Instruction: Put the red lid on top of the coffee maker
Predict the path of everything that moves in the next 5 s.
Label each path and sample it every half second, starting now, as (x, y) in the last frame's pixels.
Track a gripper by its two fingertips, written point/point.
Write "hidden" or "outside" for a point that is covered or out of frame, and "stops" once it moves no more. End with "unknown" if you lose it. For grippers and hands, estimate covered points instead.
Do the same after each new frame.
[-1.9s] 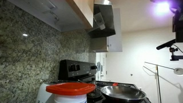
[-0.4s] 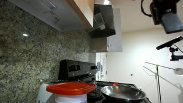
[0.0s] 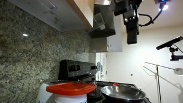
gripper: (131, 42)/(119, 14) (123, 40)/(109, 17) (119, 38)/(102, 15) (109, 47)/(94, 32) (101, 65)/(87, 55) (99, 71)/(85, 61) (103, 75)/(89, 67) (105, 84)/(91, 78) (107, 82)/(92, 75) (108, 83)/(92, 74) (105, 88)/(90, 78)

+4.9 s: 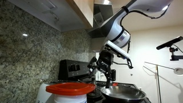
red plastic lid: (71, 88) (71, 88) (71, 88) (71, 88) (72, 88) (72, 88) (75, 89) (83, 80) (86, 58) (83, 53) (76, 76)
gripper: (107, 88)/(91, 78) (100, 87)/(86, 76) (101, 91)/(87, 80) (102, 96)/(87, 85) (97, 98)/(83, 87) (88, 97)/(82, 91) (85, 94)/(85, 94) (93, 78)/(93, 78) (95, 50)/(95, 50) (92, 53)/(92, 53) (85, 71)/(85, 71)

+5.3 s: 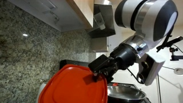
red plastic lid: (73, 90) (80, 101) (70, 100) (59, 97) (49, 92) (37, 71) (34, 69) (35, 64) (34, 60) (34, 46) (34, 31)
gripper: (88, 86)/(88, 86) (91, 102)/(91, 102) (89, 90)/(89, 90) (88, 95)/(88, 95) (68, 84)/(68, 84) (56, 57)/(56, 57) (56, 61)/(56, 61) (56, 54)/(56, 54) (51, 44)/(51, 44) (56, 27)/(56, 27) (52, 24)/(52, 24)

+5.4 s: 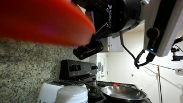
red plastic lid: (34, 19) (34, 44) (41, 65) (49, 86) (50, 90) (40, 72) (31, 57) (27, 49) (22, 42) (19, 38) (16, 31)
gripper: (42, 32)/(42, 32) (47, 39)/(47, 39) (67, 88)/(67, 88) (75, 102)/(75, 102) (67, 87)/(67, 87) (52, 61)/(52, 61) (48, 38)/(48, 38) (40, 25)/(40, 25) (29, 31)/(29, 31) (29, 31)/(29, 31) (24, 25)/(24, 25)

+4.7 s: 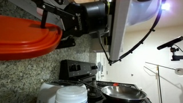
red plastic lid: (19, 37) (14, 27) (10, 36) (8, 36) (7, 35) (11, 43) (10, 43) (7, 38) (2, 49) (0, 56) hidden
gripper: (28, 30)/(28, 30) (19, 21)/(19, 21) (12, 30)/(12, 30) (6, 32)/(6, 31) (13, 46)/outside (25, 56)/outside (22, 58)/outside (6, 52)/outside (12, 50)/outside (17, 44)/outside outside

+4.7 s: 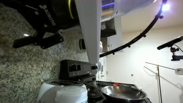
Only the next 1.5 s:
gripper: (12, 44)/outside outside outside outside

